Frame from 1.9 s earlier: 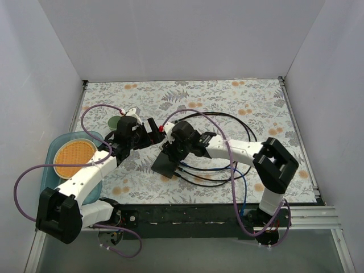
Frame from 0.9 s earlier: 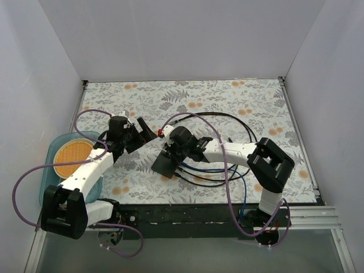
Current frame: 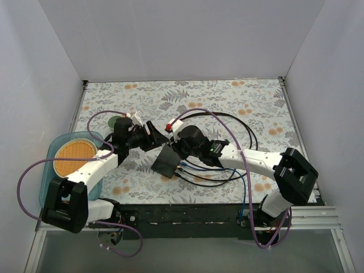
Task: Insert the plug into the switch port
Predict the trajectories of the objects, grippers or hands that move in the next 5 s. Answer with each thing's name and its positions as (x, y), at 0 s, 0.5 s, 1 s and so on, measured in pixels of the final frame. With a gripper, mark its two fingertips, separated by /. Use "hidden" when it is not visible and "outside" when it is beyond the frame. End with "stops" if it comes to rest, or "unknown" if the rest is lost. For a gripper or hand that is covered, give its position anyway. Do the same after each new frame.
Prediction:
black cable plug: (170, 143) (171, 144) (170, 144) (171, 144) (172, 145) (172, 145) (173, 142) (178, 136) stops
robot's left gripper: (161, 144)/(168, 139) (170, 143)/(171, 143) (167, 139)/(168, 139) (169, 139)/(170, 139) (173, 143)/(174, 143) (171, 140)/(173, 141) (165, 129)/(174, 129) (169, 133)/(175, 133) (172, 136)/(179, 135) (177, 133)/(178, 132) (173, 131)/(174, 130)
robot's right gripper: (174, 149)/(174, 149) (174, 150)/(174, 150) (172, 149)/(179, 140) (170, 154)/(172, 147) (169, 151)/(170, 146) (170, 148)/(170, 148) (175, 145)/(175, 145) (181, 142)/(181, 142) (181, 142)/(181, 142) (180, 144)/(180, 144) (177, 140)/(187, 131)

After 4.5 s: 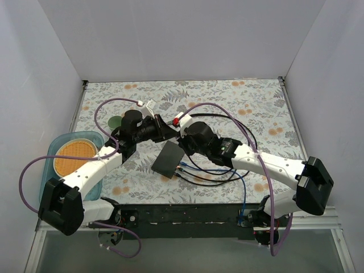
black cable plug: (179, 136) (178, 136) (176, 136) (176, 136) (185, 137) (191, 141) (191, 148) (187, 154) (184, 156) stops
robot's left gripper: (177, 133)/(178, 132) (173, 131)/(174, 130) (174, 130)/(175, 130) (175, 130)/(176, 130) (165, 132)/(178, 129) (156, 137)/(171, 132) (156, 150)/(169, 144) (160, 151)/(172, 145) stops
robot's right gripper: (180, 144)/(180, 144) (177, 140)/(187, 131) (176, 142)/(180, 138) (177, 141)/(178, 140) (182, 138)/(182, 138) (198, 148)/(198, 148) (200, 157)/(200, 157) (196, 161)/(196, 161) (194, 162)/(194, 162) stops

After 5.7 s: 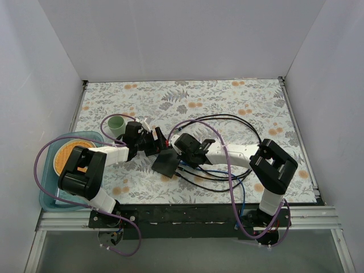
black cable plug: (182, 158) (181, 158) (181, 158) (181, 158) (182, 158) (183, 159) (183, 159) (184, 159) (185, 159) (187, 161) (192, 162)
black network switch: (169, 159) (169, 159) (169, 158) (169, 158) (170, 158) (171, 159) (171, 159) (172, 159) (172, 160) (173, 162) (175, 165)
robot's left gripper: (162, 151)/(173, 146) (162, 150)/(172, 146) (163, 150)/(172, 147) (164, 149)/(173, 147) (165, 149)/(174, 147) (167, 151)/(176, 149) (168, 151)/(177, 150) (168, 151)/(177, 151) (169, 151)/(178, 151) (168, 155)/(177, 154) (161, 152)/(179, 150)
robot's right gripper: (192, 162)/(192, 162) (191, 161)/(191, 161) (191, 161)/(191, 161) (191, 160)/(191, 160) (191, 160)/(191, 160) (193, 160)/(193, 160) (193, 161)/(193, 161) (193, 161)/(193, 161) (194, 161)/(194, 161) (194, 163)/(194, 163) (178, 151)/(185, 142)

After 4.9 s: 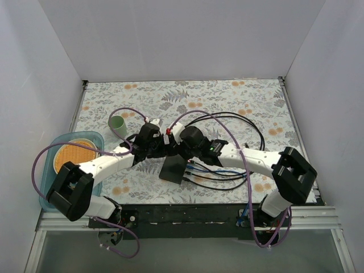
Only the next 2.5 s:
robot's left gripper: (162, 154)/(179, 151) (159, 144)/(176, 142) (153, 133)/(171, 131) (149, 131)/(168, 128) (147, 128)/(167, 124) (142, 126)/(161, 122)
robot's right gripper: (179, 152)/(185, 145) (176, 147)/(190, 133) (181, 144)/(197, 133) (191, 138)/(209, 130) (200, 137)/(218, 130) (212, 138)/(231, 131)

